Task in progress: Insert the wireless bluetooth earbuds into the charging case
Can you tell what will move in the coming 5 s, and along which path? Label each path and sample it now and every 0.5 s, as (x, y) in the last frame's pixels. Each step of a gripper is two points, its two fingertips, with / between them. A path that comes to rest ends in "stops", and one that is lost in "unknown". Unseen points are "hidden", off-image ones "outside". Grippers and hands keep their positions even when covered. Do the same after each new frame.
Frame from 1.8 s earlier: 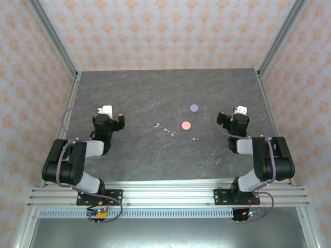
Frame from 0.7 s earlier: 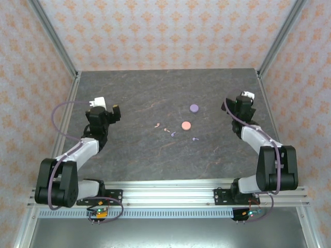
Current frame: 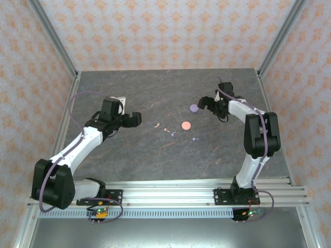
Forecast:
purple charging case: (194, 108) (194, 108) (191, 108) (185, 108) stops
robot's left gripper: (121, 117)/(138, 117) (128, 118)/(144, 118) (130, 118)/(145, 118) (136, 118)/(149, 117) (152, 107)/(162, 105) (166, 104)/(173, 102) (174, 106)/(180, 104) (176, 106)/(181, 104) (178, 108)/(183, 106) stops
robot's right gripper: (200, 106)/(214, 113) (192, 105)/(202, 110) (187, 106)/(195, 109) (181, 105)/(189, 108) (183, 105)/(191, 108) (187, 105)/(191, 107) stops

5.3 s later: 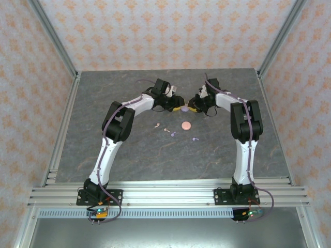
purple charging case: (185, 107) (185, 107) (185, 107) (186, 107) (186, 107) (186, 107) (184, 107) (181, 107) (178, 106) (178, 103) (179, 100)
robot's left gripper: (180, 108)/(185, 105) (181, 108)/(184, 106) (181, 108)/(184, 107) (181, 108)/(184, 107) (181, 108)/(185, 106) (182, 108)/(186, 105) (182, 109)/(185, 107) (183, 109)/(185, 108) (175, 108)/(177, 107) (174, 96)/(175, 97) (175, 100)/(177, 100)
robot's right gripper: (188, 107)/(190, 109) (188, 106)/(190, 108) (188, 106)/(190, 108) (188, 107)/(190, 109) (189, 107)/(191, 109) (189, 107)/(191, 109) (188, 107)/(190, 109) (189, 107)/(192, 110) (190, 100)/(195, 103) (189, 94)/(194, 95) (182, 101)/(187, 100)

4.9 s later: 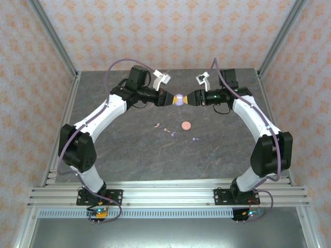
purple charging case: (179, 100) (180, 102) (180, 102) (179, 101) (178, 102) (178, 102) (178, 102) (178, 103) (177, 103) (176, 105) (175, 106)
robot's left gripper: (175, 99)/(176, 100) (176, 101)/(178, 102) (176, 101)/(178, 103) (173, 103)/(177, 105) (175, 102)/(178, 104) (177, 103)/(178, 104) (176, 103)/(177, 104) (177, 103)/(178, 104) (176, 104)/(178, 105) stops
robot's right gripper: (184, 101)/(188, 100) (181, 101)/(184, 100) (181, 101)/(182, 100) (180, 99)/(181, 99) (178, 101)/(180, 101) (179, 100)/(181, 100) (180, 100)/(183, 99) (181, 101)/(183, 100) stops

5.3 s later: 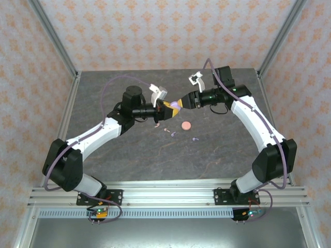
purple charging case: (175, 106) (175, 106) (176, 108) (176, 111) (175, 114) (174, 115) stops
robot's left gripper: (176, 108)/(177, 110) (176, 106)/(178, 108) (178, 111)/(180, 114) (178, 112)/(179, 114) (177, 116)/(178, 118) (175, 117)/(176, 119) stops
robot's right gripper: (178, 104)/(183, 102) (179, 103)/(184, 101) (180, 102)/(186, 100) (190, 96)/(200, 96) (194, 123)/(203, 123) (193, 135)/(197, 135) (193, 142)/(195, 142) (192, 141)/(193, 141) (192, 139)/(194, 139) (191, 131)/(195, 132) (194, 132)/(200, 132)

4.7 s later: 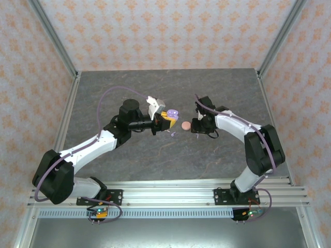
purple charging case: (173, 115) (172, 115) (172, 115) (172, 115) (172, 115) (172, 116) (172, 118) (174, 119) (179, 120) (180, 117) (180, 116)
purple earbud: (198, 135) (198, 135) (197, 135) (197, 136) (196, 136) (195, 135) (192, 131) hidden hidden hidden hidden
robot's left gripper: (173, 118)/(175, 120) (173, 118)/(175, 121) (173, 118)/(175, 121) (173, 118)/(175, 121) (173, 118)/(175, 121) (173, 117)/(174, 120) (173, 120)/(175, 122) (175, 123)/(177, 124) (181, 122)/(182, 123) (183, 119)/(184, 121) (183, 118)/(184, 119)
robot's right gripper: (194, 130)/(199, 130) (194, 132)/(200, 132) (195, 132)/(199, 133) (195, 134)/(198, 134) (193, 135)/(197, 134) (194, 135)/(196, 134) (190, 126)/(192, 125) (189, 115)/(191, 115) (182, 108)/(184, 108) (180, 107)/(182, 107) (180, 107)/(182, 107)

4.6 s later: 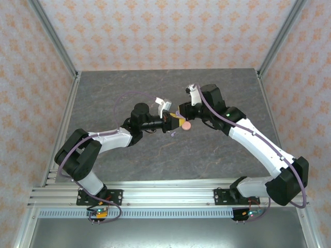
robot's right gripper: (180, 107)/(182, 107) (180, 107)/(182, 107) (180, 108)/(182, 107) (180, 109)/(182, 108) (179, 110)/(182, 109) (178, 113)/(182, 111) (176, 114)/(185, 111) (182, 112)/(189, 110) (183, 115)/(185, 114) (179, 117)/(181, 117) (178, 118)/(180, 117)

